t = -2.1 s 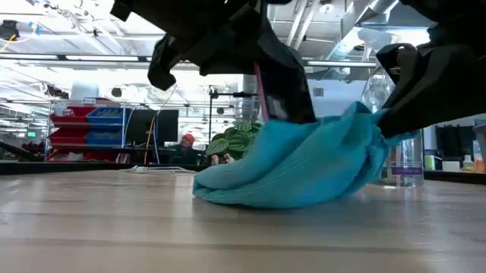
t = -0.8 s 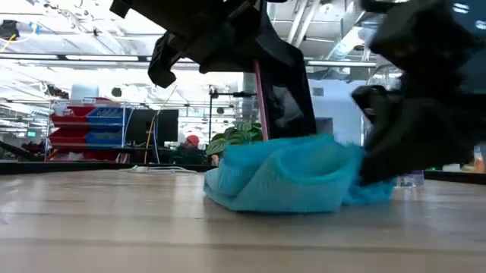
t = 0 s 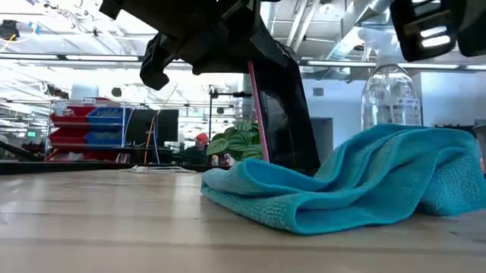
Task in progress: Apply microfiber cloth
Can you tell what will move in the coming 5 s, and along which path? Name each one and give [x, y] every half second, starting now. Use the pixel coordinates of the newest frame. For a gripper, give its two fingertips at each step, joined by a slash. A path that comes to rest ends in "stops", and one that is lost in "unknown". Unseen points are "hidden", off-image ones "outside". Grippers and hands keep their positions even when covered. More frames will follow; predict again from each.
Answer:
teal microfiber cloth: [352, 180] [351, 186] [339, 189] [351, 188] [350, 188] [342, 188] [318, 160] [296, 136] [290, 147] [281, 156] [298, 130]
smartphone in pink case: [283, 111] [283, 109] [283, 100] [287, 112] [288, 108] [287, 80] [283, 100] [280, 118] [284, 121] [285, 122] [288, 123]
left gripper: [289, 67]/[278, 67] [289, 66]/[278, 67] [287, 47]/[275, 50] [295, 62]/[283, 64] [298, 56]/[285, 58] [299, 23]/[286, 26] [303, 43]/[289, 46] [307, 61]/[293, 64] [312, 65]/[298, 68] [314, 67]/[300, 70] [313, 70]/[300, 73]
right gripper: outside [406, 200]/[343, 179] [372, 210]/[342, 190] [349, 88]/[355, 81] [374, 70]/[375, 61] [404, 175]/[371, 155] [354, 121]/[335, 108] [311, 76]/[305, 67] [321, 86]/[316, 78] [312, 93]/[309, 84] [333, 73]/[328, 62]

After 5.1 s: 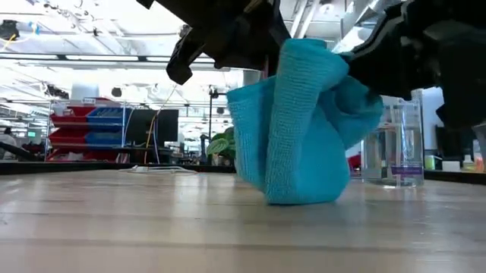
teal microfiber cloth: [302, 123] [298, 174] [366, 180] [395, 209] [398, 205] [411, 181] [425, 157] [429, 154] [423, 170] [425, 167] [403, 176]
smartphone in pink case: [289, 124] [279, 108] [288, 31] [292, 32] hidden hidden hidden [383, 115] [374, 115] [377, 105] [340, 69]
left gripper: [313, 71]/[300, 74] [310, 49]/[295, 50] outside outside outside outside outside [383, 63]/[369, 65] [383, 61]/[369, 63] [387, 47]/[374, 50] outside
right gripper: [339, 67]/[334, 56] [331, 141]/[328, 130] [395, 141]/[389, 132] outside outside outside outside [417, 74]/[411, 65] [402, 113]/[397, 104] [419, 96]/[415, 86] [443, 118]/[421, 109]

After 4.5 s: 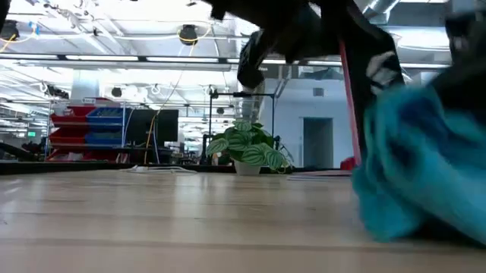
teal microfiber cloth: [425, 167] [403, 176] [381, 185] [367, 193] stops
smartphone in pink case: [377, 105] [340, 69] [304, 33] [315, 14] [360, 16] [381, 17] [378, 19] [372, 23] [368, 30] [363, 38] [363, 53]
left gripper: [387, 47]/[374, 50] outside outside outside outside [389, 0]/[380, 0] [389, 0]/[380, 0] [387, 0]/[378, 0] outside outside outside
right gripper: [419, 96]/[415, 86] [443, 118]/[421, 109] [466, 141]/[427, 132] outside outside outside outside outside outside [395, 49]/[398, 38] [397, 56]/[400, 45]

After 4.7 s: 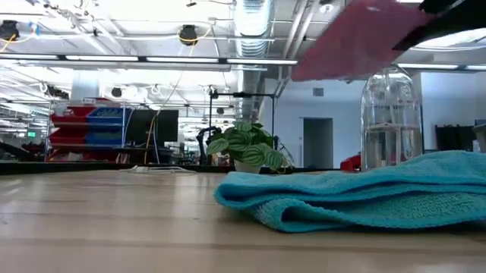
smartphone in pink case: [361, 41] [364, 61] [366, 81] [371, 91] [386, 59] [402, 26] [411, 2] [398, 8] [398, 28] [416, 68] [413, 73]
left gripper: outside outside outside [371, 85]/[361, 79] outside outside outside [418, 2]/[410, 2] [416, 22]/[408, 20] [433, 68]/[423, 65] [430, 74]/[420, 71]
right gripper: [395, 49]/[398, 38] [399, 61]/[401, 49] [404, 73]/[404, 61] [407, 83]/[407, 70] outside outside outside outside outside outside outside

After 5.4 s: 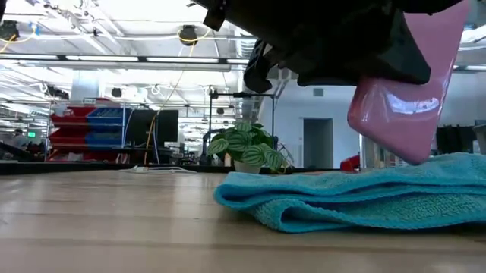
teal microfiber cloth: [365, 196] [365, 196] [364, 197] [327, 192] [297, 188] stops
smartphone in pink case: [412, 77] [403, 82] [384, 94] [333, 104] [291, 112] [290, 112] [290, 112] [290, 112] [291, 112] [292, 111] [298, 100]
clear spray bottle: [392, 112] [385, 107] [377, 97] [399, 89] [424, 83] [463, 88] [481, 96] [483, 97] stops
left gripper: [428, 79]/[418, 76] [418, 89]/[408, 85] [397, 111]/[387, 106] [344, 125]/[337, 120] [302, 137]/[296, 131] [300, 138]/[294, 131] [300, 138]/[294, 131] [300, 138]/[294, 131] [301, 137]/[295, 130] [303, 136]/[297, 130] [310, 123]/[304, 117]

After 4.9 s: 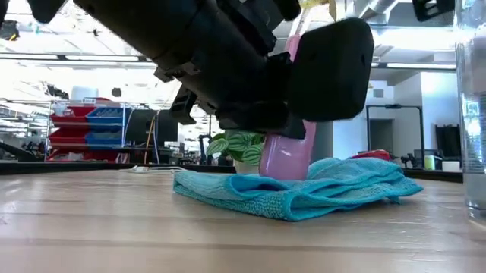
smartphone in pink case: [292, 110] [319, 59] [345, 27] [339, 10] [325, 3] [320, 3] [324, 4] [328, 31] [326, 82] [316, 95] [304, 91]
clear spray bottle: [484, 100] [484, 100] [484, 100] [484, 100] [482, 100] [480, 99] [471, 92] [456, 91] [434, 97] [424, 102] [424, 108]
left gripper: [305, 136]/[298, 129] [333, 73]/[326, 69] [360, 32]/[354, 30] outside outside outside outside outside [336, 100]/[329, 95] [327, 122]/[319, 116] [316, 115]/[308, 110]
right gripper: outside outside outside outside outside outside outside outside [438, 28]/[416, 15] [422, 34]/[405, 22] [419, 3]/[401, 0]

